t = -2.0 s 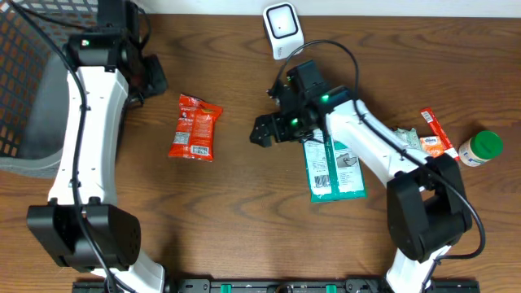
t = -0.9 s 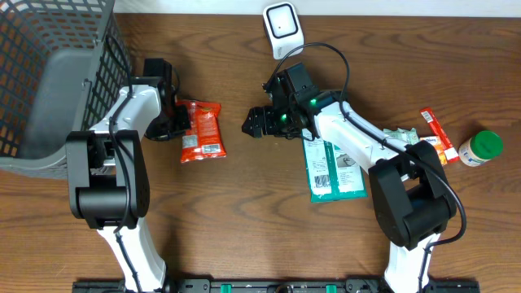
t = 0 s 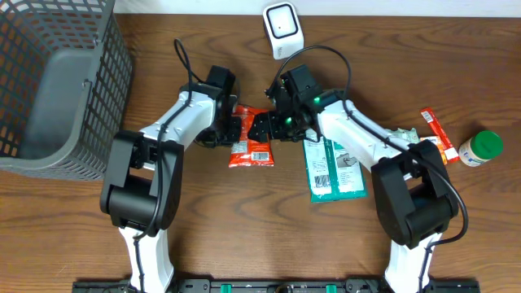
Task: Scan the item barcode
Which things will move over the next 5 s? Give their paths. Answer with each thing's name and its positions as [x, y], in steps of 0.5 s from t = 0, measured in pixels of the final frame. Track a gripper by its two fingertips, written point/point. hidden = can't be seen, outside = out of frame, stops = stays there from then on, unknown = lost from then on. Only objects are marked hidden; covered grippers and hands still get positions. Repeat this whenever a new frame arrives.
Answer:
red snack packet: [252, 136] [252, 136] [252, 137] [252, 137] [252, 137] [252, 137] [252, 137] [252, 136] [257, 120] [269, 90] [273, 79]
robot's left gripper: [224, 143]/[230, 143] [221, 132]/[235, 132] [229, 135]/[243, 134] [229, 140]/[238, 140] [228, 141]/[238, 140] [228, 141]/[238, 140] [228, 141]/[238, 140] [223, 138]/[234, 138] [190, 103]/[204, 102] [198, 113]/[215, 112] [245, 102]/[253, 110]
robot's right gripper: [250, 135]/[274, 135] [263, 125]/[287, 126] [264, 124]/[288, 125] [264, 127]/[286, 128] [258, 129]/[274, 132] [248, 133]/[261, 136] [250, 136]/[257, 138] [248, 139]/[250, 139] [260, 114]/[260, 114] [268, 98]/[268, 98] [277, 84]/[277, 84]

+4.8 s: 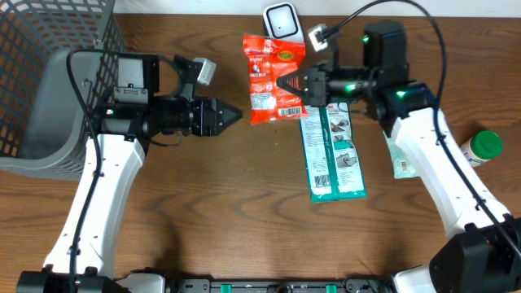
red snack packet: [275, 79] [269, 80] [263, 80] [259, 82] [262, 91] [275, 102] [273, 117] [267, 125] [278, 144] [281, 146] [282, 146]
robot's left gripper: [229, 109]/[242, 113] [250, 105]/[254, 114] [250, 105]/[254, 113] [252, 108]/[253, 110] [254, 115]/[254, 116] [275, 131]/[275, 132] [269, 148]/[270, 149] [265, 151]/[266, 152] [275, 176]/[276, 177] stops
robot's right gripper: [278, 81]/[278, 81] [276, 79]/[276, 79] [262, 76]/[262, 76] [260, 83]/[263, 81] [282, 82]/[283, 80] [283, 85]/[283, 82] [284, 92]/[285, 91] [287, 114]/[295, 114] [288, 129]/[291, 127] [293, 134]/[290, 130] [287, 136]/[285, 131]

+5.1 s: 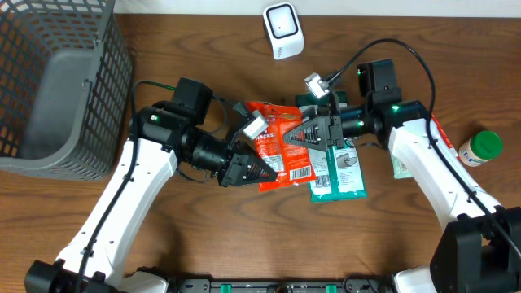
red snack packet: [282, 146] [284, 145] [279, 137] [285, 120] [290, 89] [300, 47] hidden [277, 8] [275, 7] [273, 10] [270, 12]
robot's left gripper: [275, 176]/[276, 178] [276, 179]/[277, 181] [256, 154]/[267, 167] [208, 125]/[231, 129] [158, 107]/[186, 101] [133, 101]/[167, 90] stops
robot's right gripper: [284, 137]/[282, 131] [282, 128]/[281, 127] [281, 120]/[282, 119] [287, 107]/[289, 106] [286, 82]/[289, 81] [293, 21]/[297, 19] [275, 1]/outside outside outside [266, 2]/outside [259, 5]/[260, 3]

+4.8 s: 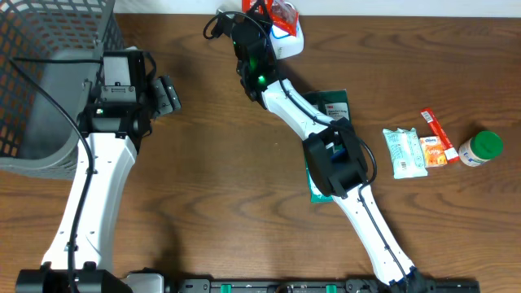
red snack packet: [271, 11] [268, 14] [265, 16] [269, 16] hidden hidden [401, 116] [393, 128] [385, 140] [388, 144] [394, 145]
pale mint wipes packet: [405, 152] [405, 152] [405, 152] [405, 152] [405, 152] [405, 152] [405, 152] [405, 152] [405, 152] [410, 154] [417, 157]
robot's right gripper: [261, 7]/[262, 5] [257, 22]/[258, 20] [253, 23]/[255, 21] [256, 20]/[257, 18] outside [370, 63]/[374, 63] [411, 100]/[414, 100] [408, 122]/[427, 124] [394, 107]/[409, 112] [357, 126]/[365, 127] [378, 139]/[386, 140]

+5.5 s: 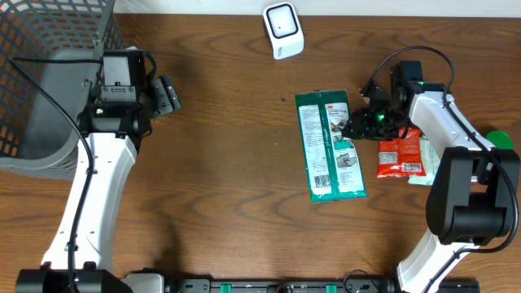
teal and white 3M package: [331, 146] [331, 146] [331, 146] [331, 146] [332, 146] [329, 151] [332, 148] [341, 132] [333, 100] [319, 68] [313, 33]
robot's left gripper: [133, 102]/[167, 90] [212, 118]/[213, 118] [286, 132]/[288, 132] [305, 150]/[307, 151] [305, 151]/[307, 152] [305, 152]/[307, 152] [303, 151]/[305, 151] [259, 123]/[263, 123] [177, 105]/[190, 101] [149, 106]/[178, 96] [142, 111]/[175, 99]
robot's right gripper: [344, 134]/[361, 135] [341, 134]/[360, 136] [341, 134]/[360, 135] [341, 140]/[358, 141] [333, 142]/[348, 144] [322, 153]/[328, 155] [326, 155]/[328, 156] [338, 137]/[338, 137] [345, 107]/[346, 107] [336, 66]/[337, 66] [303, 40]/[303, 40]

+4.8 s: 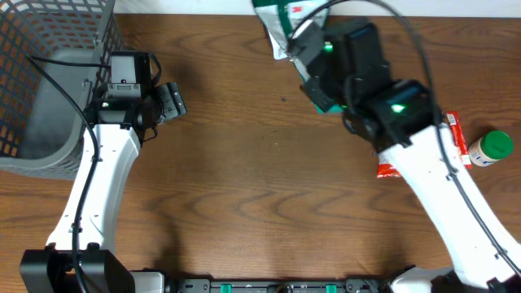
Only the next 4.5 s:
teal and white 3M package: [311, 49] [300, 16] [266, 8] [247, 17] [251, 19] [261, 20] [276, 22] [303, 46] [349, 103] [399, 126]
robot's right gripper: [314, 61]/[315, 61] outside outside [255, 16]/[255, 15] [257, 21]/[257, 21] [261, 32]/[261, 31] [264, 22]/[264, 22] [296, 25]/[298, 24] [350, 111]/[350, 111] [395, 130]/[396, 130]

